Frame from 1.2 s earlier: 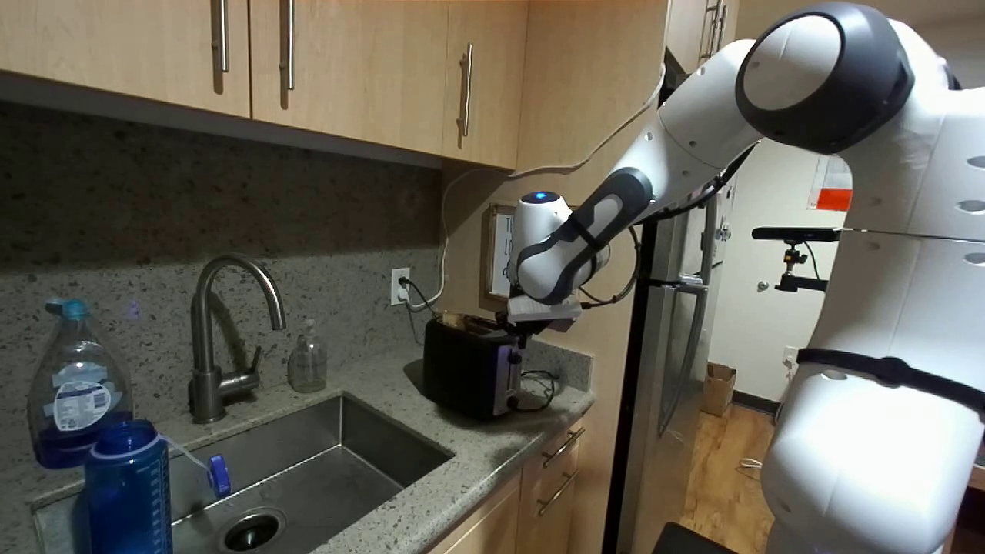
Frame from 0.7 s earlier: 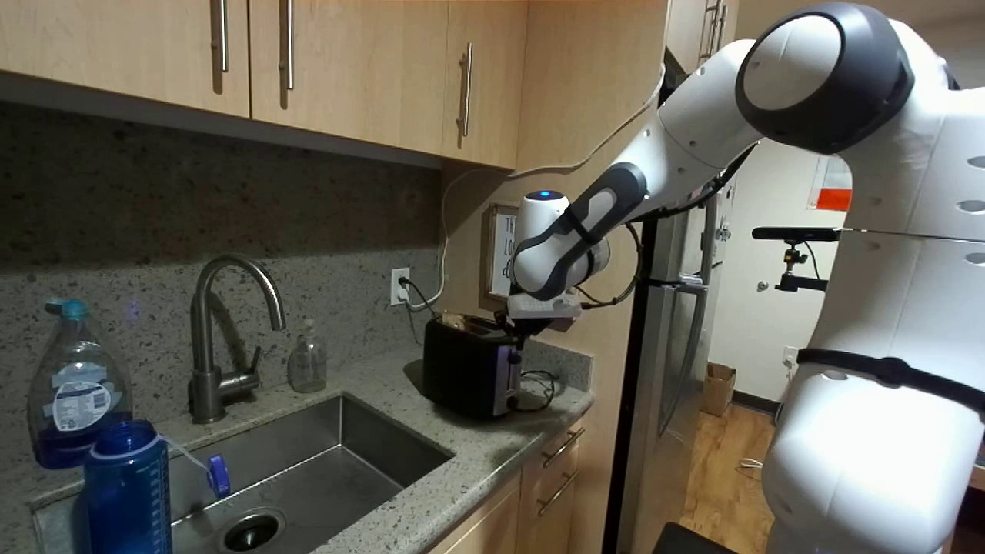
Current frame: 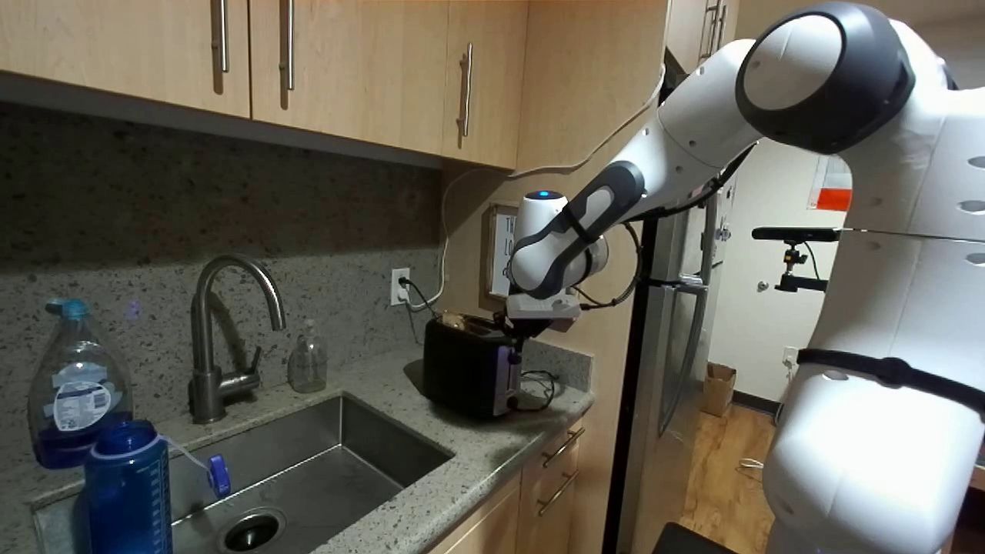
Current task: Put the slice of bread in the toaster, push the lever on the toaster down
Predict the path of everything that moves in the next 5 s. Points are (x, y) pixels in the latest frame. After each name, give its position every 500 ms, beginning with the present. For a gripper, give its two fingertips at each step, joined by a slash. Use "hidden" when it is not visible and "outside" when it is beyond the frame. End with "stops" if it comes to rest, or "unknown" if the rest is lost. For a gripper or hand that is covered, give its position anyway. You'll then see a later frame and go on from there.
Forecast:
toaster lever: (514, 357) (514, 357) (514, 357) (514, 358) (513, 385) (512, 395) stops
gripper: (518, 348)/(518, 348) (518, 350)/(518, 350) (519, 351)/(518, 351) (519, 349)/(519, 349) (515, 375)/(515, 375) (515, 387)/(515, 387) (518, 386)/(514, 386) (537, 377)/(512, 378) (544, 362)/(506, 365) stops

